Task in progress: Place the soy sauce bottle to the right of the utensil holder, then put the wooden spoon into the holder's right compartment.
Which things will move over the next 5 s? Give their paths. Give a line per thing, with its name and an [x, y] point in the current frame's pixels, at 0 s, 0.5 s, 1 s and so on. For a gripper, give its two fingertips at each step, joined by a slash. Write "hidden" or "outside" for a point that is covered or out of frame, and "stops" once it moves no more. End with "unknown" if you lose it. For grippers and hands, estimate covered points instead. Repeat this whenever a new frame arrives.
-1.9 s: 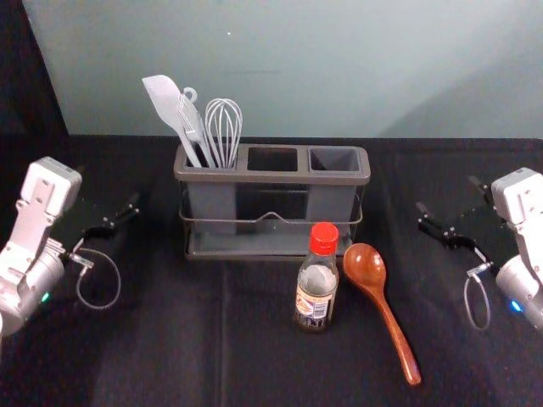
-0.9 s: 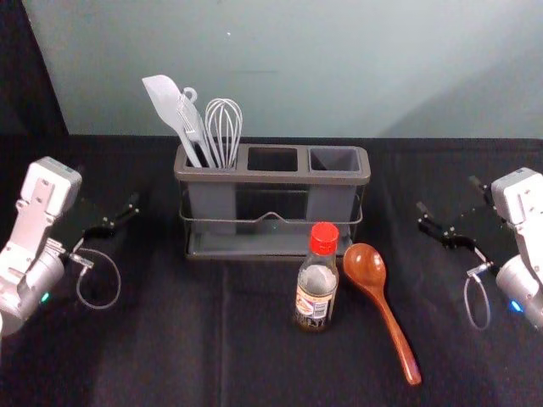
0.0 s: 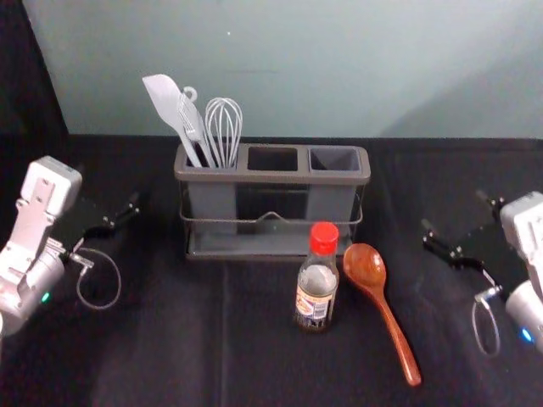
soy sauce bottle with red cap: [317, 279] [317, 279] [317, 279] [317, 279] [317, 279] [317, 279] [319, 278] [343, 266] [397, 252] [430, 227] [421, 202]
robot's right gripper: [429, 225]/[481, 198] [413, 249]/[468, 218] [366, 268]/[420, 236] [324, 267]/[377, 233] [297, 248]/[349, 216] [293, 245]/[340, 215] [303, 239]/[327, 224] [319, 229]/[340, 216] [400, 209]/[422, 198] [430, 186]/[451, 177] [421, 160]/[441, 152]

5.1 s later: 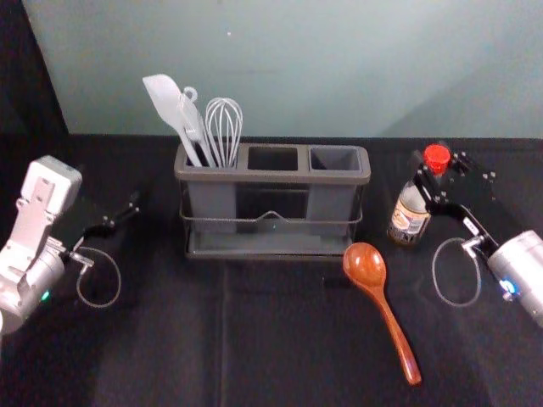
soy sauce bottle with red cap: [417, 198] [402, 190] [392, 189] [383, 192] stops
robot's right gripper: [418, 156]/[438, 149] [406, 149]/[424, 142] [397, 148]/[415, 142] [389, 155]/[413, 148] [397, 145]/[447, 128] [393, 186]/[446, 163] [365, 250]/[413, 225] [361, 257]/[409, 231] [358, 263]/[404, 239] [357, 276]/[400, 252] [353, 271]/[393, 249]

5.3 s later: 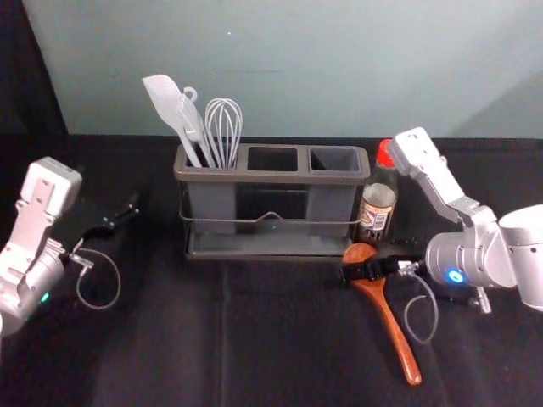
wooden spoon: [383, 307] [383, 307] [383, 307] [383, 307] [390, 287] [397, 255] [399, 195] [383, 149] [368, 103] [355, 78] [341, 87]
robot's right gripper: [344, 270]/[383, 249] [343, 272]/[383, 250] [343, 274]/[382, 251] [345, 271]/[379, 253] [348, 264]/[382, 240] [363, 212]/[403, 181] [366, 149]/[410, 114] [352, 100]/[401, 60] [338, 62]/[388, 22] [326, 33]/outside [313, 41]/[360, 4]

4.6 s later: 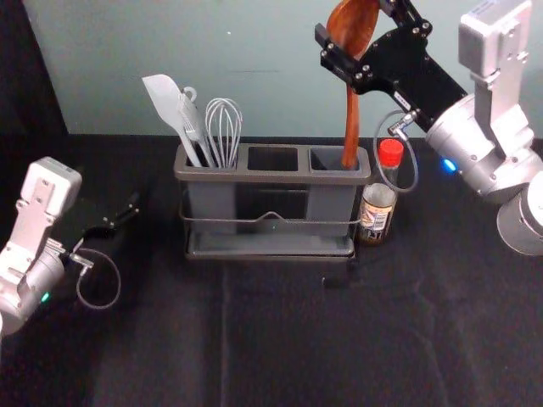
wooden spoon: [352, 74] [339, 91] [331, 133] [329, 143] [327, 152] [325, 157] [322, 161] stops
robot's right gripper: [324, 31]/outside [311, 47]/[358, 11] [305, 92]/[347, 60] [304, 106]/[345, 75] [301, 114]/[342, 83] [301, 117]/[340, 86] [298, 120]/[345, 83] [317, 97]/[370, 57] [373, 78]/[433, 40] [438, 108]/[497, 86] [427, 175]/[477, 155]

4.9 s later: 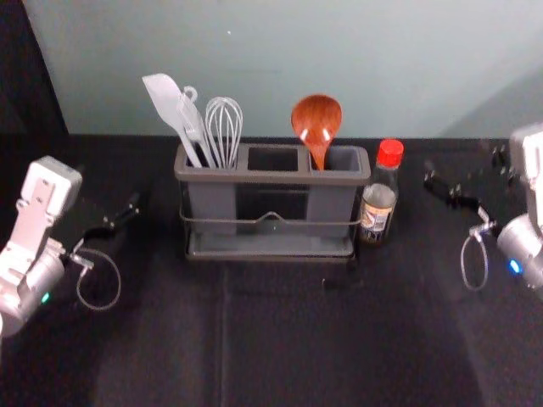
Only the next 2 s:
robot's right gripper: [431, 167]/[482, 146] [421, 184]/[469, 164] stops

